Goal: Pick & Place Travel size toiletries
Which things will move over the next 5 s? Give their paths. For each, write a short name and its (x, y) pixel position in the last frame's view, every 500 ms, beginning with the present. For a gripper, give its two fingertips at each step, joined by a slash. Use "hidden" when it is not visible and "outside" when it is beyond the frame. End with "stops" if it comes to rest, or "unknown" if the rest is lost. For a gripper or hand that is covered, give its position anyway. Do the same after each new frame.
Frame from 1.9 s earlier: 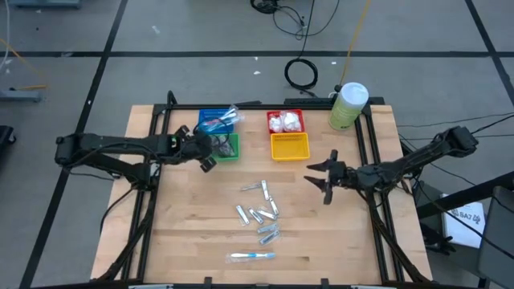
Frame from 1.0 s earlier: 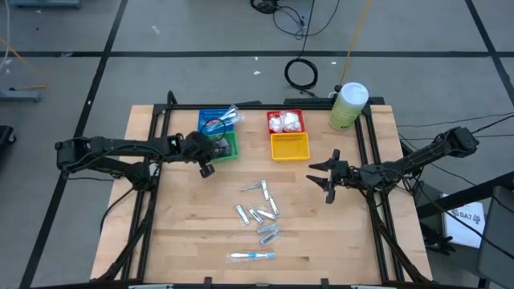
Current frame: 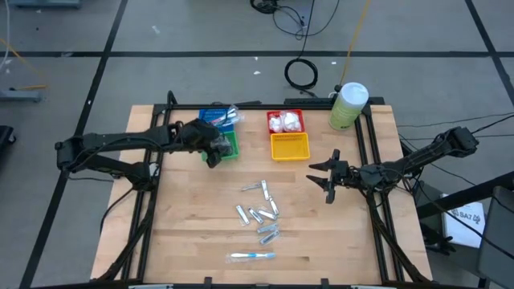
wrapped blue toothbrush: (251, 256) (251, 256) (251, 256) (251, 256) (251, 256) (251, 256) (251, 256) (252, 258) (251, 259) (248, 248) (250, 191)
robot's left gripper: (218, 136)/(225, 149) (212, 138)/(214, 157) (194, 152)/(193, 172) (205, 164)/(203, 179) (205, 161)/(203, 178) (205, 159)/(205, 176) (203, 153)/(205, 169) stops
robot's right gripper: (308, 174)/(309, 166) (307, 175)/(309, 166) (308, 175)/(309, 166) (308, 175)/(310, 166) (306, 182)/(307, 174) (286, 212)/(284, 202) (269, 252)/(267, 242) (269, 258)/(267, 248) (269, 255)/(268, 251) (265, 245)/(264, 242) (265, 194)/(266, 191)

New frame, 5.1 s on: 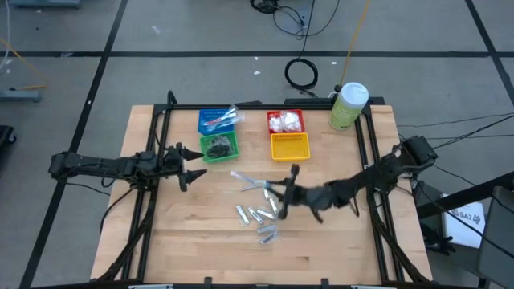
wrapped blue toothbrush: (251, 180) (251, 167) (251, 163) (251, 164) (250, 165) (250, 164) (250, 163) (232, 151) (222, 137) (216, 125) (218, 123)
robot's left gripper: (206, 155)/(208, 171) (213, 151)/(216, 168) (230, 151)/(232, 169) (250, 157)/(251, 178) (253, 150)/(255, 171) (254, 157)/(255, 167) (255, 162)/(255, 163) (241, 148)/(241, 148) (213, 135)/(213, 135) (208, 131)/(208, 131) (201, 117)/(202, 118)
robot's right gripper: (265, 185)/(266, 182) (264, 172)/(264, 169) (263, 168)/(263, 165) (263, 170)/(263, 167) (263, 171)/(263, 168) (263, 171)/(263, 168) (263, 174)/(264, 166) (286, 173)/(287, 156) (309, 175)/(310, 160) (317, 175)/(317, 161) (317, 175)/(317, 160)

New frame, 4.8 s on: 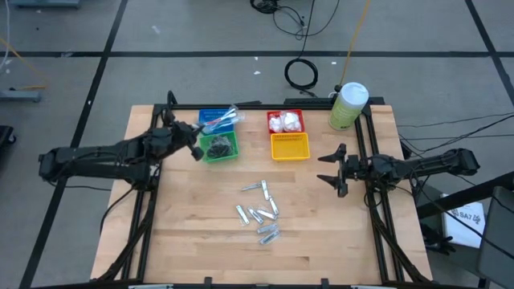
robot's left gripper: (204, 124)/(205, 124) (206, 114)/(207, 114) (218, 119)/(218, 120) (218, 121)/(219, 122) (211, 113)/(219, 121) (217, 104)/(229, 117) (236, 136)/(241, 151) (248, 175)/(250, 190) (247, 181)/(250, 194) (247, 183)/(249, 194) (248, 188)/(248, 190)

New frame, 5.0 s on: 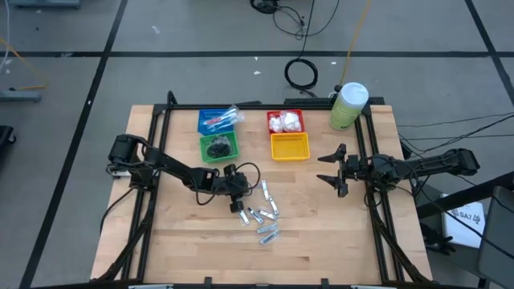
silver nail clipper: (251, 188) (254, 186) (261, 179) (266, 174) (270, 166) (271, 168) (271, 168) (271, 169) (280, 160) (291, 149) (294, 145)
robot's left gripper: (248, 188)/(248, 190) (250, 187)/(250, 188) (258, 179)/(258, 180) (263, 173)/(263, 173) (268, 169)/(268, 169) (268, 171)/(268, 171) (268, 171)/(268, 171) (268, 171)/(268, 173) (258, 167)/(258, 179) (231, 155)/(236, 168) (234, 160)/(239, 173)
robot's right gripper: (317, 175)/(317, 161) (317, 175)/(318, 160) (325, 167)/(323, 154) (315, 163)/(316, 152) (291, 165)/(295, 153) (270, 174)/(272, 159) (269, 173)/(271, 161) (270, 168)/(270, 167) (273, 159)/(273, 158) (291, 148)/(291, 147) (296, 145)/(298, 142)

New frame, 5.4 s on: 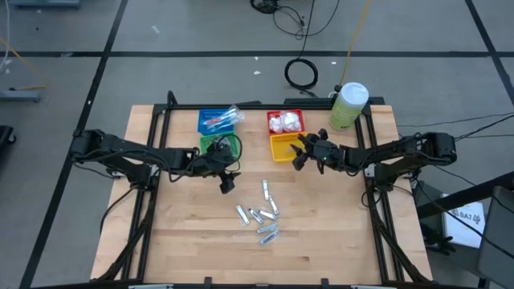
silver nail clipper: (243, 215) (243, 215) (244, 215) (245, 215) (244, 215) (246, 215) (248, 215) (249, 214) (246, 203) (251, 176) (254, 168)
robot's left gripper: (236, 160)/(241, 173) (236, 161)/(241, 173) (241, 198)/(237, 212) (245, 206)/(241, 219) (241, 206)/(237, 219) (240, 201)/(236, 214) (242, 206)/(238, 217) (242, 211)/(241, 215) (237, 203)/(236, 205) (246, 172)/(246, 174) (251, 167)/(251, 169)
robot's right gripper: (291, 144)/(297, 137) (278, 159)/(281, 149) (277, 171)/(278, 160) (277, 172)/(278, 162) (278, 173)/(278, 163) (278, 173)/(278, 163) (278, 173)/(278, 163) (278, 173)/(278, 163) (278, 173)/(278, 163) (278, 173)/(278, 163) (268, 170)/(270, 160)

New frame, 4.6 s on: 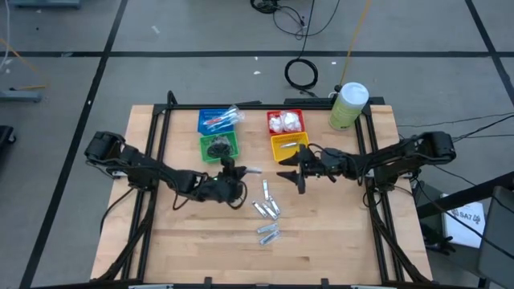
silver nail clipper: (252, 170) (255, 168) (255, 168) (255, 168) (255, 168) (255, 168) (255, 168) (277, 156) (293, 148) (298, 149) (295, 154)
robot's left gripper: (247, 169)/(247, 171) (250, 166)/(250, 168) (249, 165)/(249, 167) (249, 165)/(249, 167) (249, 166)/(249, 167) (249, 165)/(249, 168) (246, 158)/(251, 172) (240, 158)/(246, 175) stops
robot's right gripper: (277, 171)/(278, 162) (265, 173)/(266, 162) (254, 176)/(255, 167) (253, 173)/(254, 166) (253, 171)/(254, 167) (253, 169)/(253, 169) (254, 169)/(254, 168) (277, 154)/(277, 154) (294, 148)/(295, 147) (298, 145)/(299, 143) (295, 145)/(300, 140)

